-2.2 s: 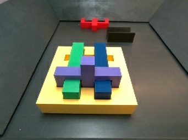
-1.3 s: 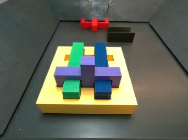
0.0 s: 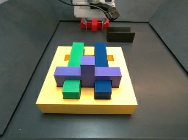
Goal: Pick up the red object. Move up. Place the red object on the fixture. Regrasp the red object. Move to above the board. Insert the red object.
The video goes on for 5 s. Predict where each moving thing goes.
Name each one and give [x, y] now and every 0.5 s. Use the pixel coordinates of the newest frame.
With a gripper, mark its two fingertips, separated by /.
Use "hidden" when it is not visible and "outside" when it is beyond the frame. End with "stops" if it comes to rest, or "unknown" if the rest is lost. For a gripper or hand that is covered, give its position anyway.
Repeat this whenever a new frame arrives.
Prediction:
red three-pronged block: [95, 24] [94, 24] [93, 24] [94, 23] [95, 17] [99, 12] [106, 9] [112, 8] [117, 10] [122, 12] [126, 18]
robot gripper: [86, 29]/[102, 30] [89, 29]/[98, 29] [90, 29]/[97, 29] [90, 28]/[97, 28] [91, 22]/[98, 22] [95, 17]/[102, 17] [101, 13]/[110, 12] [108, 11]/[116, 10] [114, 11]/[123, 10] [120, 12]/[129, 10] [124, 18]/[134, 17]

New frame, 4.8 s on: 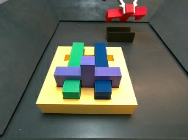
red three-pronged block: [126, 13] [125, 23] [123, 27] [122, 29] stops
robot gripper: [124, 13]/[135, 13] [123, 23]/[133, 23] [120, 27]/[130, 27] [118, 29]/[129, 29] [116, 25]/[134, 26] [117, 22]/[137, 23] [119, 20]/[138, 21] [121, 18]/[140, 19] [121, 17]/[141, 19] [119, 21]/[139, 22] [116, 26]/[136, 27]

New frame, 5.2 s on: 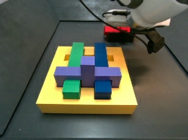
red three-pronged block: [122, 29] [122, 29] [122, 29] [122, 29] [122, 28] [121, 28] [120, 26] [123, 13] hidden hidden hidden
robot gripper: [115, 28]/[135, 28] [115, 28]/[133, 28] [119, 28]/[129, 28] [119, 27]/[128, 28] [119, 26]/[128, 27] [119, 26]/[128, 27] [118, 24]/[127, 25] [120, 10]/[130, 11] outside outside outside

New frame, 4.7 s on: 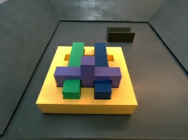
red three-pronged block: hidden hidden hidden hidden hidden [89, 32] [90, 35] [90, 32] [89, 38] [89, 45] [89, 48]
robot gripper: outside outside outside outside outside [82, 27]/[97, 28] [82, 31]/[97, 31] [82, 28]/[97, 28] [82, 35]/[96, 35] [82, 41]/[96, 41] [83, 45]/[96, 46]

